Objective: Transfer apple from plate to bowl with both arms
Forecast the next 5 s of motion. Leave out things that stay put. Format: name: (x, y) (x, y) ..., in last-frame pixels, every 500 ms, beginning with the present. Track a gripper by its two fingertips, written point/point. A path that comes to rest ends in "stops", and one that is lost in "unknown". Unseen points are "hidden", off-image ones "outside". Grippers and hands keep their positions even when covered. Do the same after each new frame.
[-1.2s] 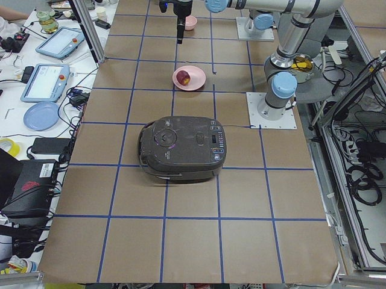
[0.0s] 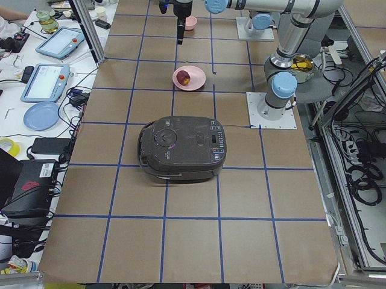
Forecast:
red apple: (183, 78) (183, 78) (183, 78) (183, 78) (183, 78) (183, 78) (183, 78) (183, 77) (182, 77) (180, 72) (181, 63)
left gripper: (180, 45)/(180, 40) (180, 45)/(181, 41) (180, 45)/(181, 41) (181, 52)/(181, 48) (182, 60)/(182, 56) (184, 68)/(182, 64) (186, 76)/(181, 71) (187, 80)/(181, 76) (185, 80)/(180, 75) (183, 75)/(178, 70) (183, 66)/(178, 61)
right gripper: outside outside outside outside outside outside outside (187, 21)/(186, 19) (185, 28)/(185, 26) (186, 35)/(185, 33) (188, 40)/(187, 37)

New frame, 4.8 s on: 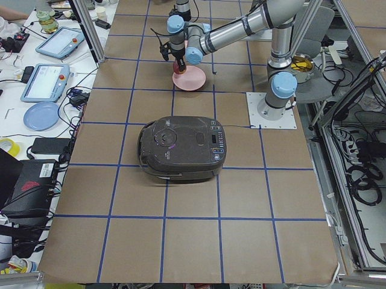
red apple: (179, 67) (182, 57) (186, 48) (188, 41) (189, 43) stops
left gripper: (182, 70)/(177, 65) (185, 60)/(180, 55) (188, 51)/(184, 46) (190, 44)/(187, 38) (190, 43)/(187, 38) (189, 43)/(188, 38) (185, 44)/(185, 39) (180, 46)/(181, 41) stops

